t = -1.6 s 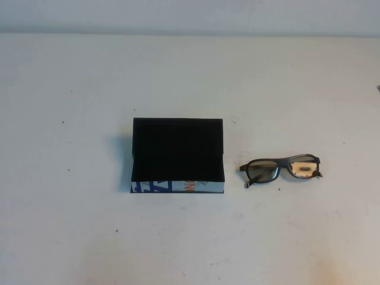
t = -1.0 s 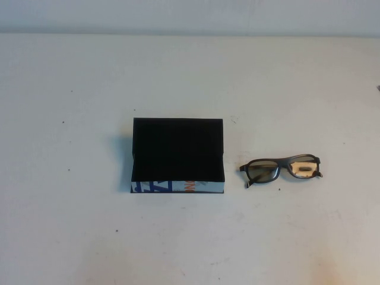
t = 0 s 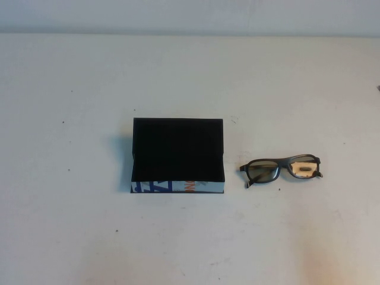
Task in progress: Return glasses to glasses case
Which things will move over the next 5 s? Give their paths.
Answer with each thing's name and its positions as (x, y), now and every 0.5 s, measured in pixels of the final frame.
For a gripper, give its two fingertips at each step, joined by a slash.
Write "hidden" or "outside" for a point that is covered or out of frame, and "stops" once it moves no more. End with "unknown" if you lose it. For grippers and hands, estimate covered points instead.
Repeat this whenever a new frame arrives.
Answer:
black-framed glasses: (281, 169) (281, 169) (281, 169) (281, 169) (281, 169) (281, 169) (281, 169) (282, 172) (287, 173) (293, 169) (262, 164)
robot's right gripper: outside outside (355, 201)/(355, 201) (304, 181)/(304, 178) (297, 182)/(293, 156) (289, 174)/(284, 149) (285, 182)/(279, 158) (284, 182)/(279, 161) (287, 181)/(284, 171) (294, 175)/(292, 171) (277, 176)/(275, 171)

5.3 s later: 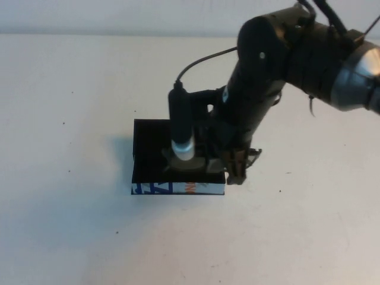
black-framed glasses: (211, 160) (182, 173) (181, 168) (180, 162) (180, 164) (180, 172) (180, 175) (180, 175) (180, 173) stops
robot's right gripper: (212, 167)/(211, 162) (181, 175)/(180, 171) (180, 179)/(179, 175) (172, 169)/(172, 165) (178, 163)/(178, 159) (179, 173)/(179, 169) (178, 179)/(178, 164) (178, 153)/(180, 135) (181, 104)/(181, 104) (176, 107)/(176, 107) (176, 107)/(176, 107)

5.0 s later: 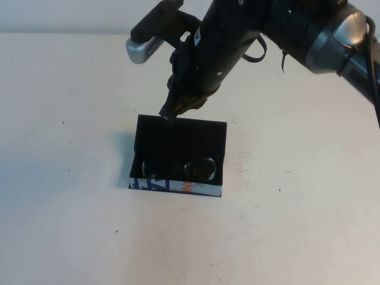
black glasses case with patterned side: (179, 156) (179, 156) (179, 156) (179, 156) (179, 156) (179, 156) (178, 158) (178, 165) (177, 171) (175, 175) (175, 175)
robot's left gripper: outside (60, 187)/(60, 187) (130, 199)/(130, 199) (160, 201)/(160, 201) (166, 191)/(166, 191) (166, 194)/(166, 194) (166, 194)/(166, 194) (167, 194)/(167, 194) (166, 194)/(166, 194) (166, 194)/(166, 194) (166, 186)/(166, 186)
robot's right gripper: (176, 107)/(176, 107) (195, 108)/(195, 108) (209, 94)/(209, 94) (202, 89)/(202, 89) (207, 92)/(207, 92) (198, 94)/(198, 94) (194, 117)/(194, 117) (187, 122)/(187, 122) (172, 134)/(172, 134) (173, 173)/(173, 173) (180, 172)/(180, 172)

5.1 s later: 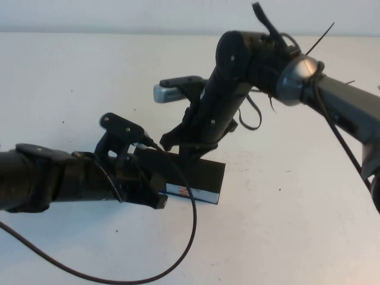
robot's left gripper: (165, 181)/(165, 181) (110, 140)/(110, 140) outside (6, 233)/(6, 233) (6, 233)/(6, 233) (6, 233)/(6, 233) (6, 233)/(6, 233) (6, 233)/(6, 233) (4, 233)/(5, 233) outside outside
robot's right gripper: (183, 163)/(183, 163) (222, 111)/(222, 111) (311, 143)/(311, 143) outside outside outside outside outside stops

